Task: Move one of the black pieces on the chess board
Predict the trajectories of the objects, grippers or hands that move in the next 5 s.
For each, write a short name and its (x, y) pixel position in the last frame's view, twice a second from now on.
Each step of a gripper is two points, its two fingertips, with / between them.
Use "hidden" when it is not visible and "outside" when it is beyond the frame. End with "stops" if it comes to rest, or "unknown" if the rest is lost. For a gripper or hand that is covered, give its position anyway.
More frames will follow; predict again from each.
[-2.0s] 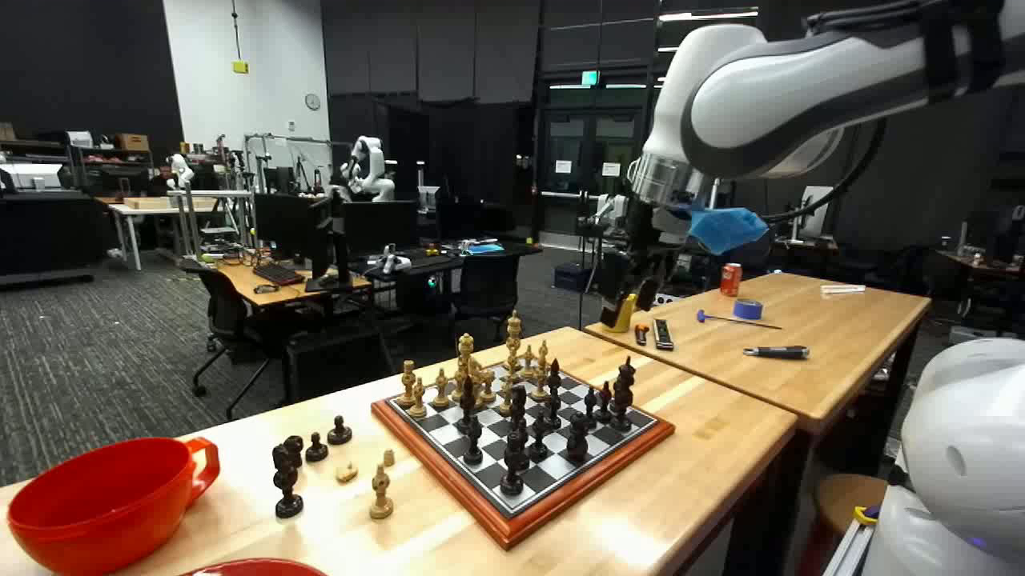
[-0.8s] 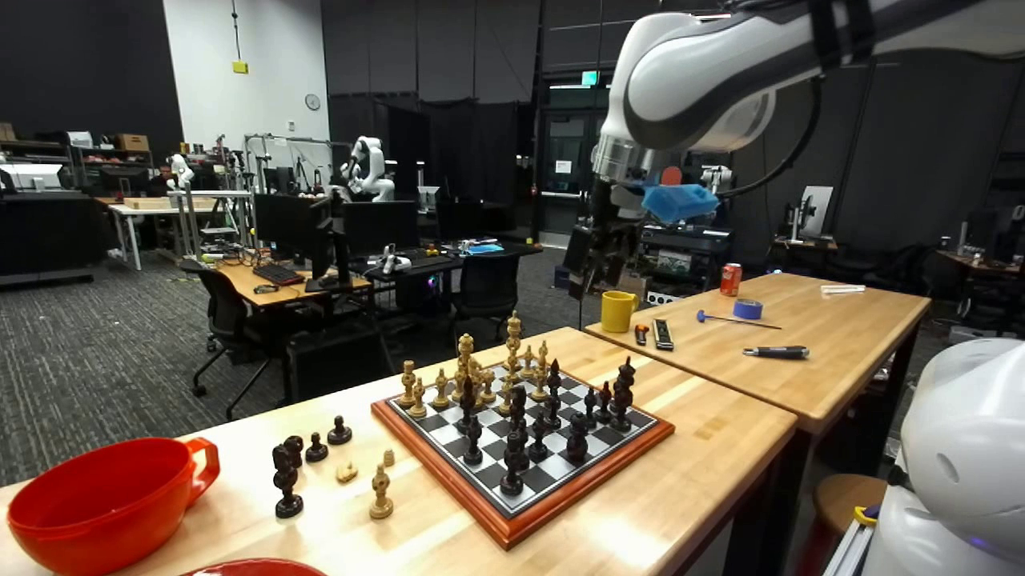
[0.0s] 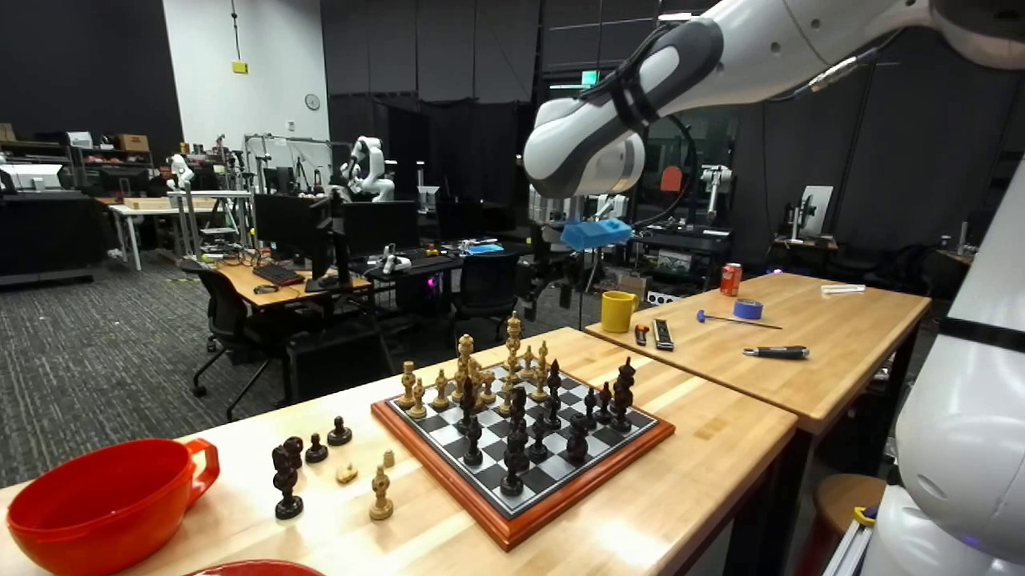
gripper: (565, 308)/(533, 320) (562, 316)/(530, 328) (562, 321)/(530, 334) (567, 331)/(533, 344) (566, 333)/(533, 347) (559, 333)/(526, 350) (556, 336)/(524, 354) (554, 337)/(522, 355) (549, 340)/(517, 359) (547, 343)/(516, 362) (542, 347)/(511, 367)

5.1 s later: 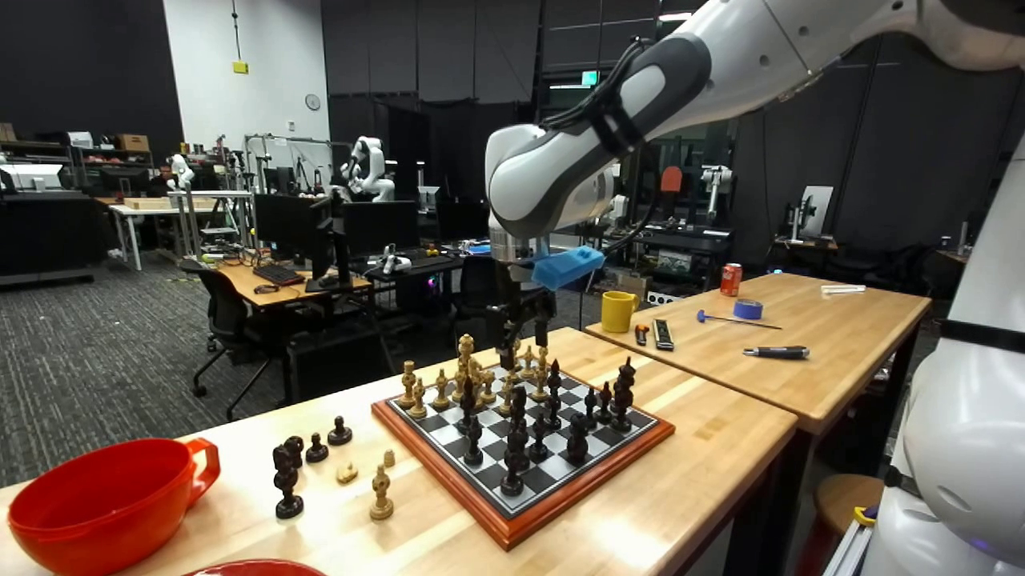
gripper: (541, 348)/(510, 368) (535, 353)/(503, 373) (531, 358)/(496, 374) (539, 364)/(502, 379) (537, 367)/(499, 381) (541, 370)/(500, 383) (542, 380)/(497, 392) (539, 389)/(500, 399) (526, 399)/(514, 403) stops

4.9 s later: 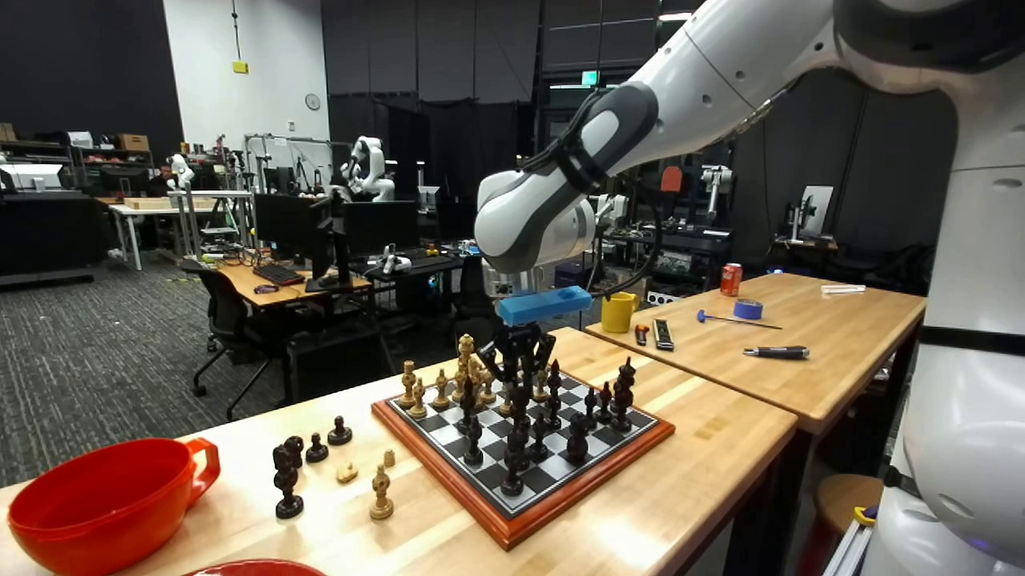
black chess pawn: (520, 411) (522, 405) (522, 391) (520, 386) (520, 386) (521, 388) (522, 394) stops
gripper: (528, 398)/(517, 401) (532, 390)/(521, 394) (531, 379)/(520, 383) (531, 376)/(520, 380) (529, 375)/(518, 379) (530, 376)/(520, 380) (531, 376)/(518, 381) (533, 370)/(511, 377) (527, 367)/(511, 372) (528, 336)/(494, 349) (556, 320)/(516, 337)

